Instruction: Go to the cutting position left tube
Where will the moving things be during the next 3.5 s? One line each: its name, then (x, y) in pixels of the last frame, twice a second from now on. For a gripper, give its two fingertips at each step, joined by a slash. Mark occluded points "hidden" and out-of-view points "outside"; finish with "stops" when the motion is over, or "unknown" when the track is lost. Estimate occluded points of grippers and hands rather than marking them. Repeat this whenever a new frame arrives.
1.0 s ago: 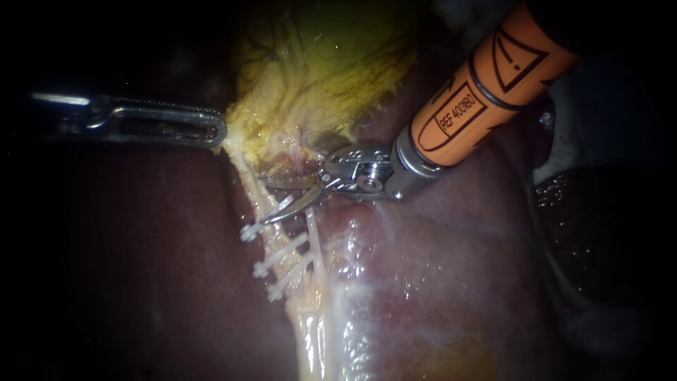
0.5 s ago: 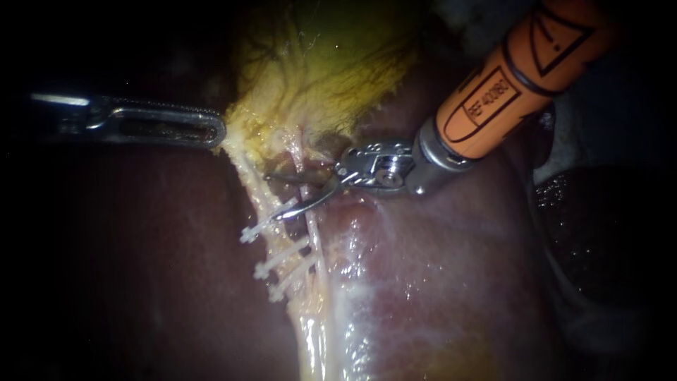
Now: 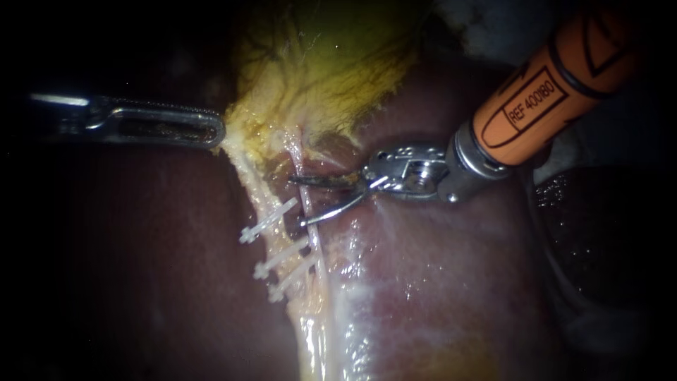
right gripper: (299, 223)/(289, 179) (306, 262)/(287, 216) (299, 258)/(282, 218) (274, 260)/(269, 222) (254, 271)/(261, 232) (246, 271)/(259, 232) (258, 252)/(270, 213) (254, 253)/(267, 214)

